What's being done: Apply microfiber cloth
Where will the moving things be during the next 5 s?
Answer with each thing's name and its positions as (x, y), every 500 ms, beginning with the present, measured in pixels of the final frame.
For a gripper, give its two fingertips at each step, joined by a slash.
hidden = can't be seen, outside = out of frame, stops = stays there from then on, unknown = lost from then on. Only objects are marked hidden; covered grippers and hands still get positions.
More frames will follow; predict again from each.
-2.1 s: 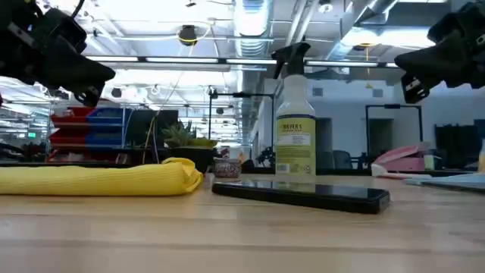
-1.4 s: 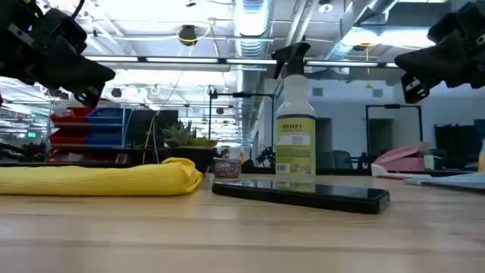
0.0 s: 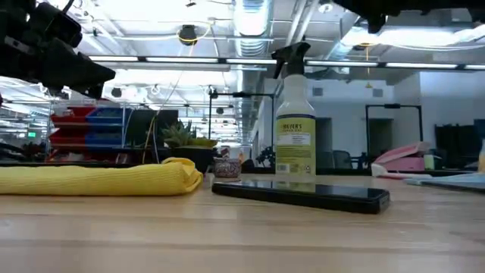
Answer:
spray bottle with yellow-green label: (295, 121) (295, 121) (295, 121) (295, 121) (295, 121) (308, 91) (388, 49) (447, 49) (465, 73) (476, 95) (476, 102)
right gripper: (330, 1)/(336, 0) (311, 45)/(317, 45) (284, 58)/(296, 61) (270, 57)/(292, 60) (277, 61)/(296, 63) (300, 26)/(316, 27) outside outside outside outside outside

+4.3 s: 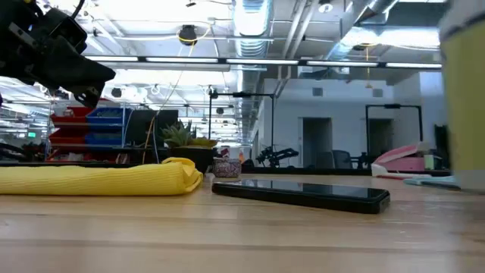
spray bottle with yellow-green label: (476, 87) (476, 102) stops
black smartphone: (302, 196) (302, 196) (302, 196) (302, 196) (302, 196) (302, 196) (289, 192) (273, 187) (257, 182) stops
left gripper: (114, 74)/(112, 71) (114, 74)/(112, 71) (115, 72)/(113, 69) (128, 67)/(129, 64) (166, 94)/(189, 91) (205, 120)/(248, 117) (213, 130)/(252, 127) (212, 135)/(242, 133) (212, 141)/(232, 138) (178, 163)/(190, 160) (199, 175)/(208, 171)
right gripper: outside outside outside outside outside outside outside outside outside (307, 33)/(315, 58) (267, 82)/(278, 102)

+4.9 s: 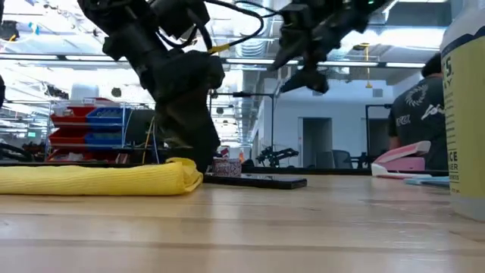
black smartphone: (254, 181) (254, 181) (252, 180) (250, 178) (246, 169) (288, 157) (287, 115) (287, 73) (286, 52) (286, 48) (290, 36)
yellow microfiber cloth: (95, 179) (95, 179) (95, 179) (95, 179) (95, 179) (95, 179) (95, 179) (95, 179) (95, 179) (95, 179) (111, 180)
left gripper: (198, 174)/(208, 170) (202, 182)/(209, 176) (214, 183)/(219, 177) (226, 184)/(230, 179) (227, 184)/(230, 179) (208, 182)/(213, 177) (240, 128)/(236, 131) (271, 73)/(258, 85) (281, 49)/(268, 63) (236, 70)/(228, 76) (164, 133)/(167, 129)
right gripper: (270, 70)/(280, 91) (257, 129)/(271, 148) (253, 147)/(273, 162) (250, 165)/(274, 176) (245, 168)/(258, 171) (282, 154)/(294, 155) (280, 110)/(290, 112) (278, 65)/(285, 70) (278, 46)/(284, 52) (278, 45)/(284, 50) (281, 31)/(287, 37)

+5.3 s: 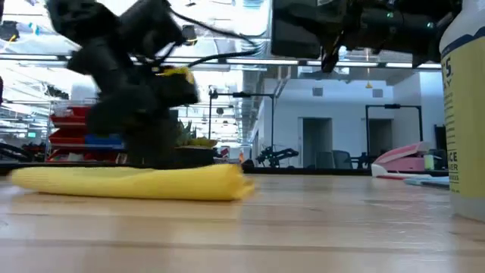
black smartphone: (296, 18) (314, 6) (311, 24) (299, 49) (302, 30) (304, 30) (307, 30) (301, 41) (292, 55) (287, 70) (287, 70)
yellow microfiber cloth: (135, 182) (294, 181) (268, 168) (221, 152) (271, 175) (297, 178) (324, 181) stops
left gripper: (154, 174)/(167, 171) (289, 178)/(294, 175) (262, 143)/(267, 139) (213, 118)/(217, 115) (277, 157)/(281, 153) (276, 168)/(281, 165) (276, 179)/(280, 177) (263, 138)/(266, 132) (255, 91)/(256, 86) (282, 78)/(274, 89) (293, 78)/(286, 88)
right gripper: (285, 11)/(292, 17) (305, 2)/(311, 7) (302, 27)/(308, 30) (292, 44)/(298, 49) (296, 29)/(302, 33) (295, 31)/(302, 34) (294, 32)/(302, 35) (292, 39)/(299, 44) (288, 50)/(295, 56) (280, 63)/(288, 69) (286, 58)/(292, 66)

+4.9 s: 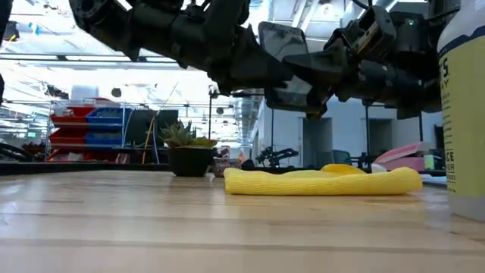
spray bottle with yellow-green label: (474, 102) (474, 102) (474, 102) (474, 102) (474, 102) (474, 102) (474, 102) (474, 102) (466, 99) (457, 95) (449, 91)
black smartphone: (288, 67) (281, 81) (276, 89) (276, 88) (281, 83) (284, 80) (282, 83) (282, 83) (282, 81) (281, 79) (281, 77)
left gripper: (293, 74)/(286, 85) (292, 93)/(285, 102) (283, 106)/(276, 110) (279, 105)/(273, 107) (284, 100)/(278, 102) (287, 98)/(281, 99) (286, 101)/(280, 103) (286, 102)/(280, 103) (285, 99)/(279, 101) (284, 97)/(278, 99) (283, 95)/(277, 97)
right gripper: (282, 60)/(290, 67) (305, 50)/(301, 63) (358, 53)/(359, 58) outside outside outside outside outside outside outside outside

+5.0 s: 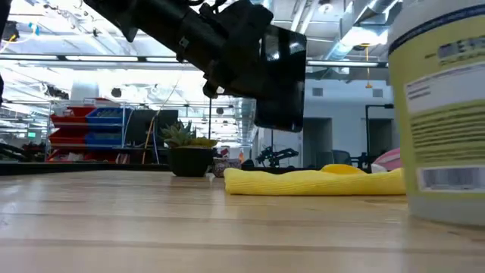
spray bottle with yellow-green label: (449, 91) (435, 91) (425, 91) (427, 90) (416, 91) (401, 93) (384, 95) (377, 96) (373, 95) (365, 95) (361, 95)
black smartphone: (281, 77) (286, 52) (289, 32) (289, 35) (289, 33) (289, 33) (289, 33) (291, 30) (291, 31) (290, 35) (289, 38)
left gripper: (283, 95)/(277, 97) (289, 69)/(283, 72) (294, 49)/(288, 52) (293, 49)/(286, 53) (293, 48)/(287, 51) (293, 47)/(287, 51) (293, 47)/(287, 51) (294, 45)/(288, 49) (293, 47)/(287, 50) (292, 52)/(286, 55) (292, 55)/(286, 58)
right gripper: outside outside outside outside outside outside (387, 18)/(346, 11) (387, 8)/(345, 8) (382, 2)/(344, 5) (375, 2)/(342, 3) (371, 2)/(341, 2)

